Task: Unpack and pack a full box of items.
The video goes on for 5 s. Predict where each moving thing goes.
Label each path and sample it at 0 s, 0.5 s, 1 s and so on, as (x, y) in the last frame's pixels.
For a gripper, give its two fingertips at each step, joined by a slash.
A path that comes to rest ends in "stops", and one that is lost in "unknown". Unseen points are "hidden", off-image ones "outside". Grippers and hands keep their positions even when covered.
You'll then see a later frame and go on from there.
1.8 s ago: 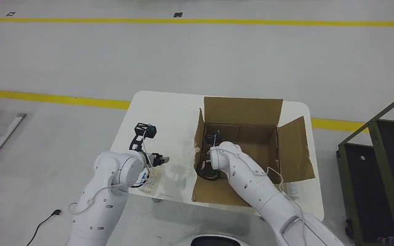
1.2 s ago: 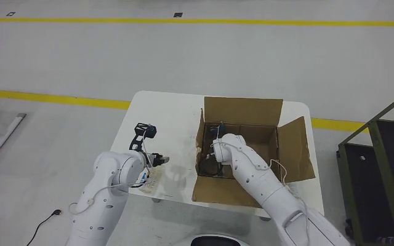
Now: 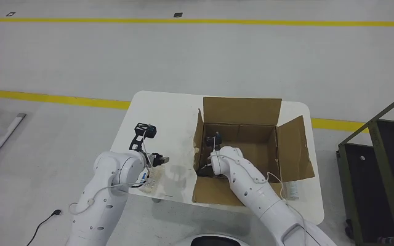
robot's right gripper: (211, 165)/(228, 162) (210, 163)/(224, 160) (215, 164)/(222, 162) (218, 160)/(219, 159) (225, 157)/(226, 157) (231, 154)/(232, 154) (233, 153)/(234, 153) (226, 157)/(237, 156) stops

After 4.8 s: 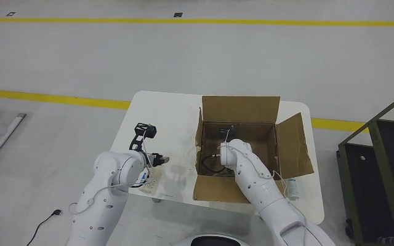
green-handled adjustable wrench: (229, 162) (229, 162) (229, 160) hidden hidden hidden hidden (279, 141) (308, 148) (330, 160) (321, 180)
robot's right gripper: (224, 157)/(236, 157) (227, 158)/(232, 158) (228, 155)/(230, 155) (228, 150)/(230, 150) (241, 146)/(243, 146) (244, 145)/(246, 145) (247, 141)/(249, 141) (272, 143)/(275, 143) (304, 144)/(307, 144) (331, 160)/(333, 161) (318, 178)/(320, 179)

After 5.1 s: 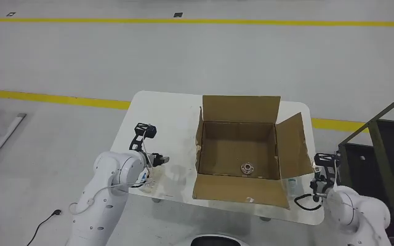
green-handled adjustable wrench: (318, 184) (308, 189) (305, 191) stops
robot's right gripper: (315, 181)/(317, 181) (307, 184)/(309, 184) (303, 188)/(307, 188) (299, 178)/(322, 180) (317, 139)/(317, 139) (256, 157)/(256, 157) (254, 156)/(254, 156) (245, 164)/(259, 159) (242, 168)/(257, 162) (240, 169)/(254, 164) (242, 165)/(250, 162)

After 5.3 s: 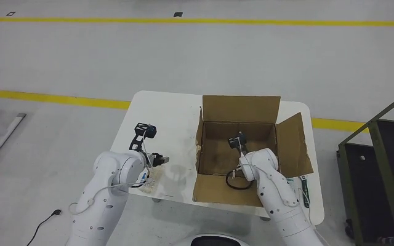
robot's right gripper: (246, 163)/(248, 162) (246, 162)/(247, 162) (235, 169)/(248, 162) (231, 172)/(245, 163) (231, 174)/(244, 165) (238, 171)/(240, 169) (241, 163)/(241, 163) (246, 165)/(246, 165) (239, 171)/(252, 169) (234, 173)/(251, 172) (233, 175)/(245, 173)

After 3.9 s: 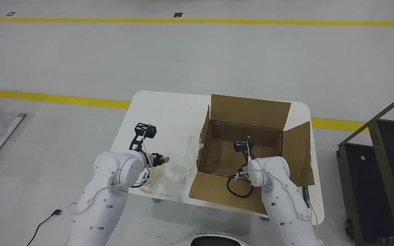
robot's right gripper: (242, 171)/(248, 170) (234, 173)/(253, 171) (233, 175)/(246, 173) (236, 173)/(241, 173) (240, 162)/(244, 162) (241, 158)/(247, 157) (238, 159)/(249, 157) (240, 161)/(249, 159) (240, 157)/(246, 156) (252, 146)/(258, 145) (265, 146)/(272, 144)

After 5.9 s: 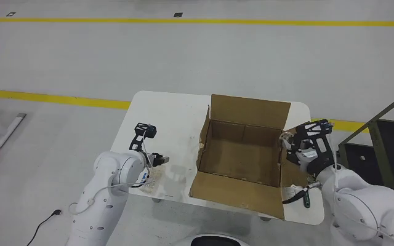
round metal flange: (287, 140) (318, 143) (338, 157) (330, 167) hidden hidden hidden hidden hidden hidden hidden
robot's left gripper: (138, 151)/(170, 160) (138, 151)/(170, 160) (138, 151)/(170, 160) (138, 151)/(170, 160) (138, 151)/(170, 160) (138, 151)/(170, 160) (138, 151)/(170, 160) (138, 151)/(170, 160) (138, 151)/(170, 160) (135, 162)/(166, 173) (137, 166)/(167, 178)
robot's right gripper: (283, 141)/(291, 139) (313, 140)/(321, 139) (351, 159)/(359, 162) (312, 162)/(319, 164) (294, 157)/(300, 158) (291, 157)/(297, 158) (286, 152)/(308, 156) (325, 135)/(326, 135) (326, 132)/(326, 132) (340, 126)/(340, 126) (338, 127)/(338, 127)

